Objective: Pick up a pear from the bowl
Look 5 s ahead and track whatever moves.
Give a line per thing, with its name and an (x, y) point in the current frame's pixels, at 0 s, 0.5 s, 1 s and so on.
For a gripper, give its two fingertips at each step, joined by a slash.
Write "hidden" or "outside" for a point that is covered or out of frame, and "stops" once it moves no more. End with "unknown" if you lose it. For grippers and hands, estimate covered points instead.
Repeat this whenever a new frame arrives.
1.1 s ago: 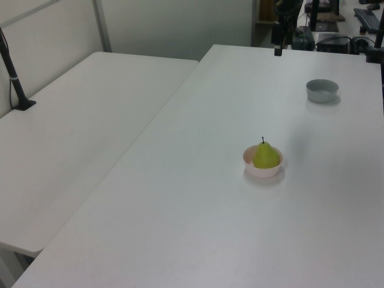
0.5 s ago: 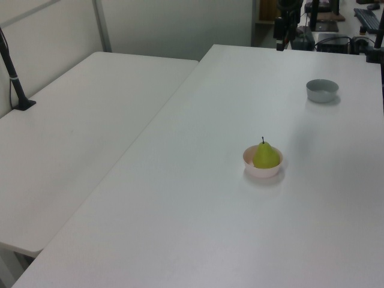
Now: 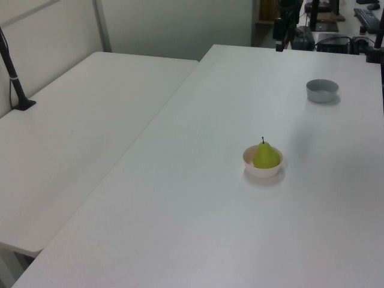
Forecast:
green pear: (266, 157) (266, 157) (266, 157) (266, 157) (266, 157) (266, 157) (265, 153) (261, 129) (263, 100) (269, 68) (275, 63)
gripper: (290, 41)/(280, 52) (274, 57)/(271, 69) (268, 73)/(270, 87) (261, 101)/(266, 116) (261, 131)/(267, 147) (265, 147)/(272, 163) (265, 150)/(272, 162) (259, 134)/(266, 146) (265, 90)/(271, 100) (272, 65)/(273, 73) (280, 57)/(279, 65)

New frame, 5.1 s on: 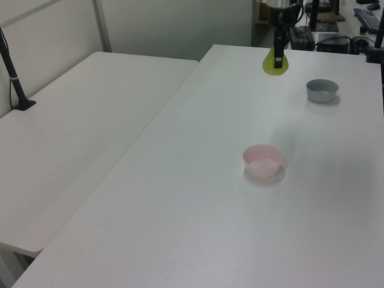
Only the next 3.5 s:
green pear: (275, 62) (267, 89) (265, 106) (264, 115) (262, 120) stops
gripper: (279, 60)/(278, 68) (270, 89)/(269, 97) (267, 103)/(266, 112) (266, 111)/(265, 120) (265, 111)/(264, 122) (266, 80)/(262, 93) (281, 49)/(273, 60) (287, 42)/(275, 52)

